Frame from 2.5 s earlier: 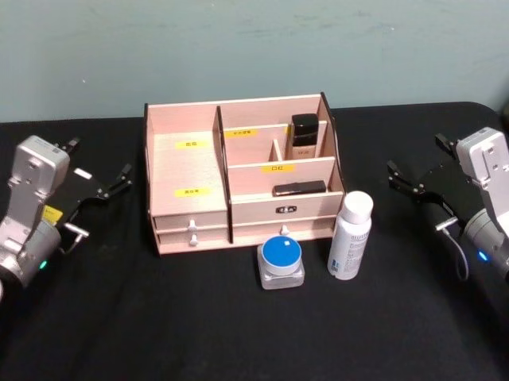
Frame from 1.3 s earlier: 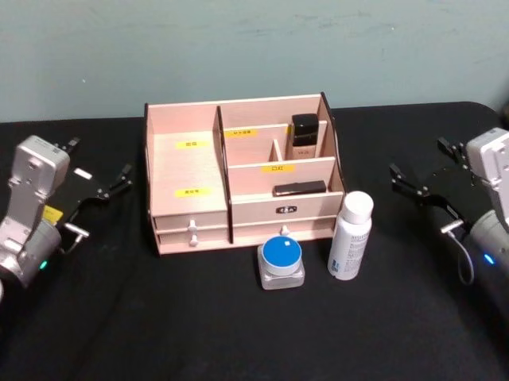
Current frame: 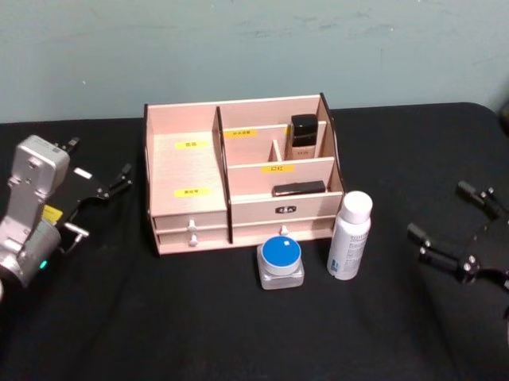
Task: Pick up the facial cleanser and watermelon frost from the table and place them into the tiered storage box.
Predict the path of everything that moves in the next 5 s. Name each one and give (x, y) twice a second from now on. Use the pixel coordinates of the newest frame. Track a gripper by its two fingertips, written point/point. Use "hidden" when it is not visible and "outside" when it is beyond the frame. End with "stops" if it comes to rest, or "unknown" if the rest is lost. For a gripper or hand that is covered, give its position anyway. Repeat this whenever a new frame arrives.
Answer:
white bottle: (350, 237) (350, 237) (350, 237) (350, 237) (350, 237) (350, 237) (351, 235) (353, 232) (355, 230) (356, 229) (356, 222)
robot's right gripper: (413, 229)/(460, 189) (388, 261)/(429, 221) (367, 257)/(406, 220) (353, 246)/(390, 213) (343, 236)/(380, 204) (336, 233)/(372, 202) (332, 229)/(367, 198) (331, 227)/(366, 198) (337, 221)/(359, 203) (338, 221)/(359, 203) (340, 217)/(362, 196)

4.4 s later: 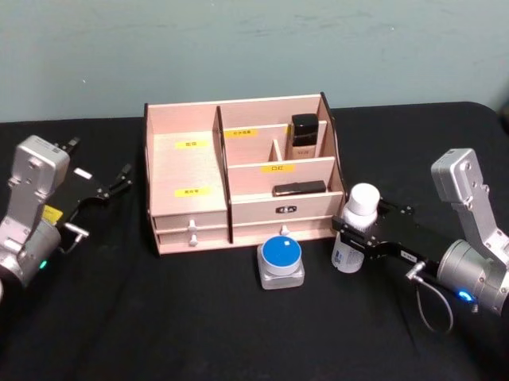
white bottle: (355, 229) (358, 226) (350, 203) (321, 173) (293, 143) (275, 123) (265, 112) (263, 111) (262, 114) (261, 117) (259, 133)
robot's right gripper: (338, 221)/(359, 202) (340, 219)/(362, 199) (329, 197)/(351, 173) (295, 167)/(317, 143) (269, 136)/(291, 114) (255, 114)/(277, 93) (245, 105)/(268, 84) (241, 104)/(263, 84) (239, 106)/(262, 86) (242, 112)/(264, 92) (241, 129)/(262, 110)

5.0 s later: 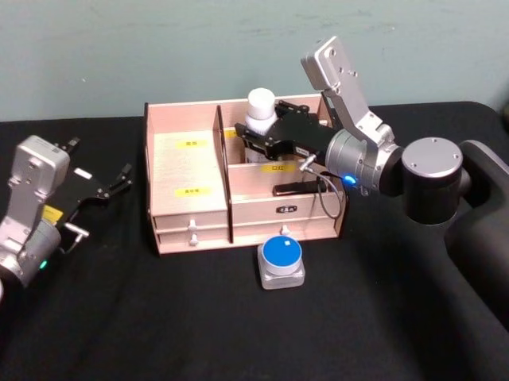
robot's right gripper: (241, 129)/(262, 110) (242, 134)/(262, 115) (242, 134)/(262, 114) (237, 140)/(271, 109) (249, 140)/(282, 103) (273, 185)/(305, 140) (286, 265)/(315, 219) (290, 278)/(319, 236) (280, 273)/(309, 233) (273, 278)/(301, 240) (274, 276)/(300, 241)

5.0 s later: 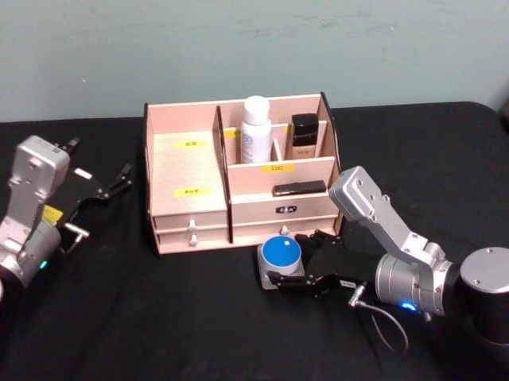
clear jar with blue lid: (281, 263) (279, 264) (280, 263) (277, 253) (251, 240) (217, 219) (198, 198) (194, 181) (194, 170) stops
robot's right gripper: (274, 276)/(300, 241) (277, 271)/(296, 245) (278, 270)/(297, 244) (275, 262)/(294, 234) (252, 252)/(271, 220) (215, 227)/(234, 195) (195, 204)/(216, 174) (190, 185)/(211, 157) (191, 175)/(212, 148) (188, 174)/(210, 148) (186, 178)/(214, 145)

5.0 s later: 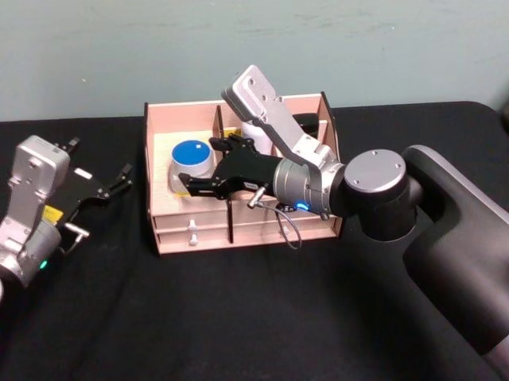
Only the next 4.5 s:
robot's right gripper: (186, 178)/(214, 145) (188, 180)/(220, 142) (186, 166)/(219, 125) (192, 140)/(230, 96) (237, 105)/(281, 65) (295, 84)/(344, 50) (348, 76)/(401, 47) (378, 105)/(429, 83) (378, 123)/(427, 103) (378, 121)/(427, 100)

